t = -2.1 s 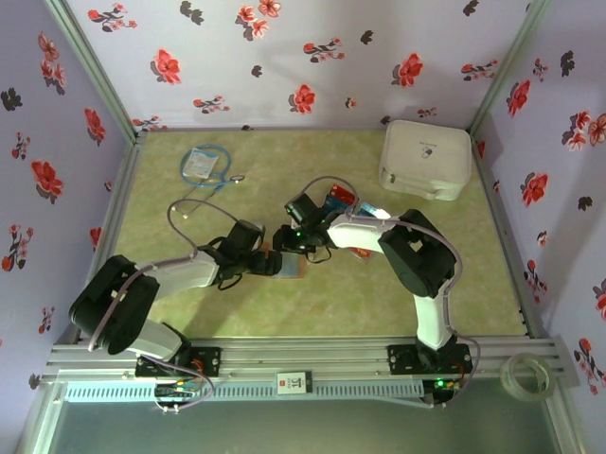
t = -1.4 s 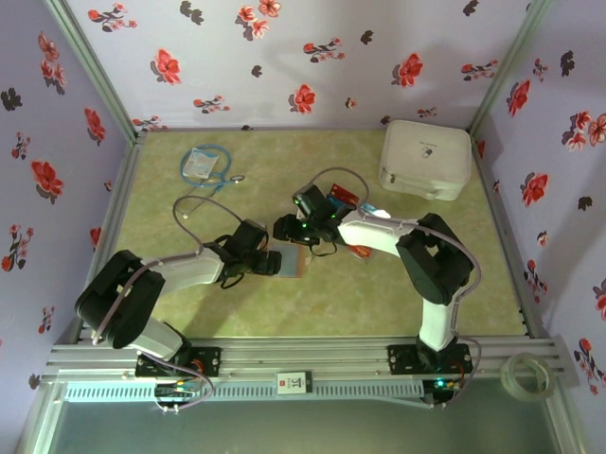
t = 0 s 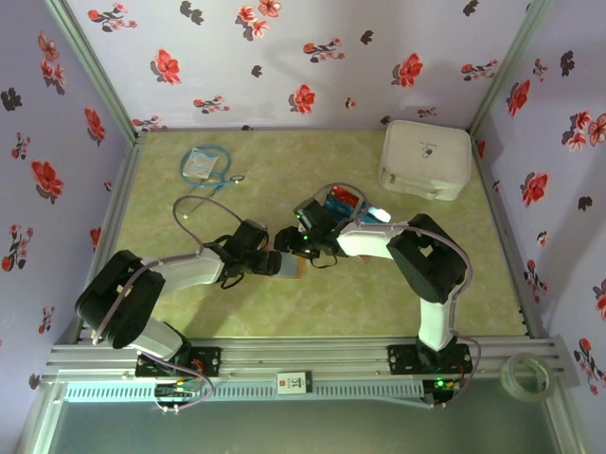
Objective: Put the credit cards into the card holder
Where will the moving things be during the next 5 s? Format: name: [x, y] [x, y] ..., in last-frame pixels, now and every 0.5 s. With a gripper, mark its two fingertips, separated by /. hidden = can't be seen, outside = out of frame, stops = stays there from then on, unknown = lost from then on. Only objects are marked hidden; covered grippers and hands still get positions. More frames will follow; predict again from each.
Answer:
robot's left gripper: [249, 258]/[275, 261] [249, 258]/[275, 261] [247, 257]/[278, 261] [242, 258]/[271, 259] [241, 258]/[272, 259] [238, 260]/[270, 261] [233, 263]/[265, 264] stops
robot's right gripper: [279, 245]/[292, 249] [279, 245]/[294, 250] [278, 245]/[293, 249] [277, 244]/[293, 249] [274, 245]/[289, 250] [272, 247]/[286, 251] [271, 247]/[285, 252] [271, 248]/[285, 252] [271, 248]/[285, 253] [268, 245]/[282, 250] [265, 244]/[279, 249]

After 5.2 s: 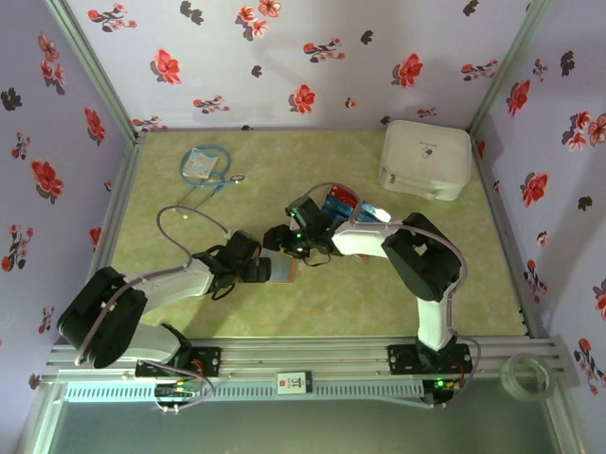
tan card holder with clear sleeves: [264, 265] [264, 265] [264, 265] [264, 265] [264, 265] [264, 265] [276, 264] [287, 264] stops
robot's left gripper: [231, 266]/[263, 266] [229, 257]/[261, 256] [209, 243]/[242, 235] [204, 243]/[236, 233] [205, 246]/[237, 237] [212, 253]/[244, 245] [224, 255]/[257, 250] [233, 253]/[266, 250] [238, 241]/[270, 239] [232, 246]/[264, 245] [227, 252]/[260, 250]
robot's right gripper: [265, 245]/[280, 250] [263, 246]/[277, 252] [246, 242]/[260, 247] [236, 247]/[250, 252] [272, 233]/[287, 237] [298, 255]/[309, 255] [320, 251]/[320, 251] [328, 257]/[338, 258] [331, 218]/[352, 217] [333, 224]/[350, 218] [329, 226]/[343, 219]

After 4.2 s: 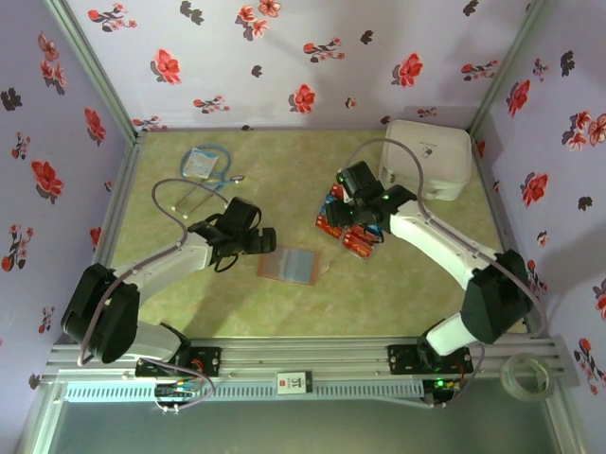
robot's left gripper: [236, 241]/[268, 239] [230, 250]/[262, 249] [228, 251]/[260, 248] [230, 251]/[261, 248] [230, 252]/[262, 249] [231, 254]/[262, 251] [231, 256]/[262, 252] [231, 255]/[262, 252] [232, 256]/[263, 253] [232, 257]/[263, 253] [237, 259]/[267, 256]
robot's right gripper: [334, 215]/[354, 212] [329, 225]/[346, 218] [328, 226]/[340, 219] [329, 225]/[339, 218] [335, 219]/[345, 212] [330, 222]/[340, 216] [332, 221]/[338, 217] [333, 221]/[337, 219] [332, 218]/[334, 217] [333, 218]/[333, 218] [331, 210]/[331, 210]

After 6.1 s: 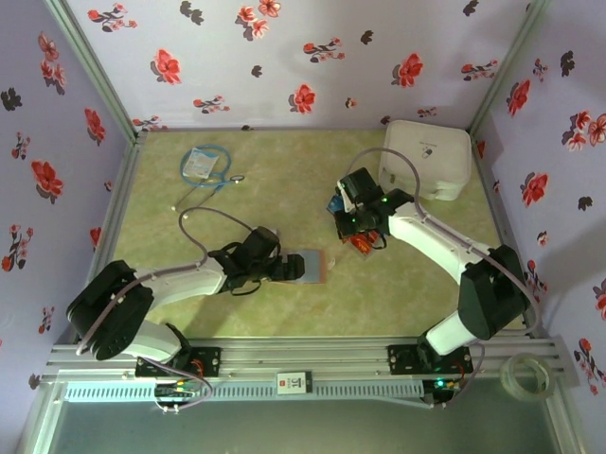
red credit card: hidden hidden [312, 248] [306, 252] [305, 252] [304, 252] [302, 252] [300, 253] [298, 257] [298, 261] [298, 263]
robot's left gripper: [271, 268]/[300, 266] [242, 261]/[274, 257] [242, 260]/[274, 261] [242, 266]/[274, 268] stops
robot's right gripper: [345, 225]/[345, 225] [328, 235]/[328, 235] [316, 249]/[316, 249] [313, 251]/[313, 251] [313, 252]/[313, 252] [310, 252]/[310, 252] [308, 253]/[308, 253] [307, 254]/[307, 254] [305, 257]/[305, 257] [306, 263]/[306, 263] [305, 265]/[305, 265]

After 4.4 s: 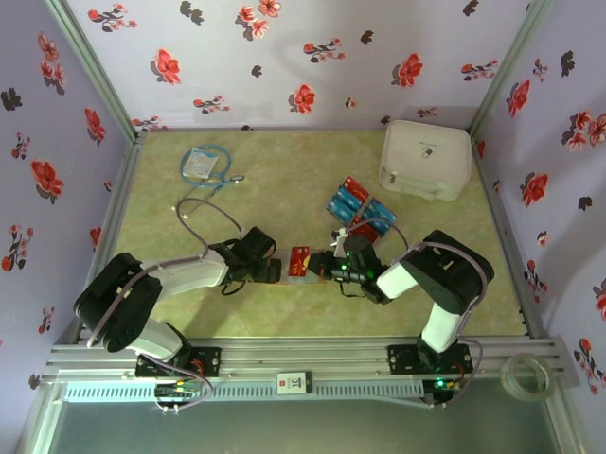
red credit card: [298, 261] [298, 263] [298, 265] [297, 266] [294, 267] [293, 266] [293, 266] [294, 267] [293, 267] [288, 268] [283, 269]
robot's left gripper: [240, 268]/[273, 270] [240, 268]/[273, 270] [241, 268]/[273, 270] [241, 268]/[273, 270] [241, 268]/[273, 270] [239, 267]/[271, 267] [227, 265]/[258, 261] stops
robot's right gripper: [306, 262]/[306, 262] [305, 265]/[305, 265] [305, 267]/[305, 267] [304, 268]/[304, 268] [300, 267]/[300, 267] [294, 262]/[301, 266] [295, 257]/[308, 260] [309, 256]/[312, 256] [304, 260]/[306, 260] [298, 262]/[299, 262] [287, 263]/[288, 263]

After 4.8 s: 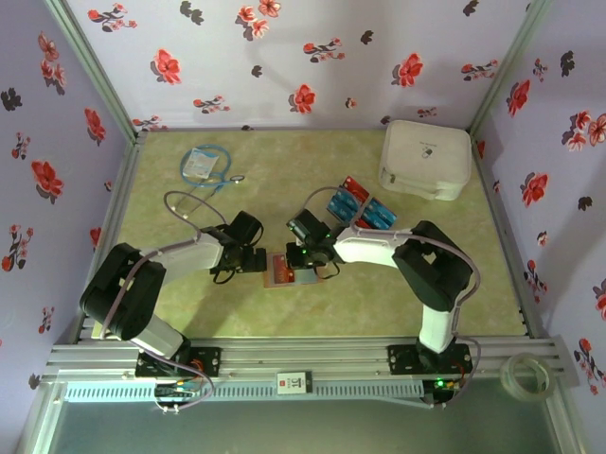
robot's left gripper: [226, 266]/[258, 264] [226, 266]/[258, 263] [225, 267]/[258, 264] [226, 266]/[258, 265] [226, 266]/[259, 265] [224, 265]/[256, 262] [221, 247]/[253, 243] [223, 244]/[255, 239] [225, 244]/[256, 238] stops
robot's right gripper: [291, 262]/[293, 262] [287, 260]/[288, 260] [295, 265]/[295, 265] [292, 268]/[292, 268] [287, 267]/[287, 267] [287, 257]/[294, 257] [326, 214]/[341, 215] [340, 211]/[353, 208] [347, 226]/[359, 223] [352, 237]/[363, 234] [352, 238]/[359, 236]

